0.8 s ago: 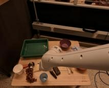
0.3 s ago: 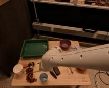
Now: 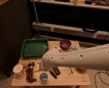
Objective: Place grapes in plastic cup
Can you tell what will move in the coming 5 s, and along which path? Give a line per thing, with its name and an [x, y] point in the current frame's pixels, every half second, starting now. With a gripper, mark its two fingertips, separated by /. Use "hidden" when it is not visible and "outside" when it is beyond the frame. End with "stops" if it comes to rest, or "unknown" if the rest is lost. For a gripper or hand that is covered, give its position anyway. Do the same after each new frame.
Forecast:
robot's right gripper: [34, 71]/[49, 69] [34, 71]/[49, 69] [34, 71]/[49, 69] [33, 70]/[48, 68] [20, 66]/[37, 61] [13, 66]/[30, 59] [18, 69]/[33, 63] [21, 73]/[35, 66] [21, 74]/[34, 67] [20, 74]/[33, 68] [22, 74]/[34, 69]

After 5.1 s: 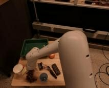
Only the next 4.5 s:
bunch of dark red grapes: [30, 76] [29, 73] [28, 71] [27, 68] [32, 65] [39, 64] [42, 66] [41, 69] [41, 71] [43, 72]
robot's right gripper: [23, 74]/[34, 70] [27, 73]/[31, 72] [28, 70]/[29, 70] [27, 66]/[28, 65] [35, 64]/[36, 64] [43, 64]/[43, 64] [44, 67]/[45, 67] [43, 71]/[44, 71] [43, 73]/[43, 72] [43, 73]/[45, 72]

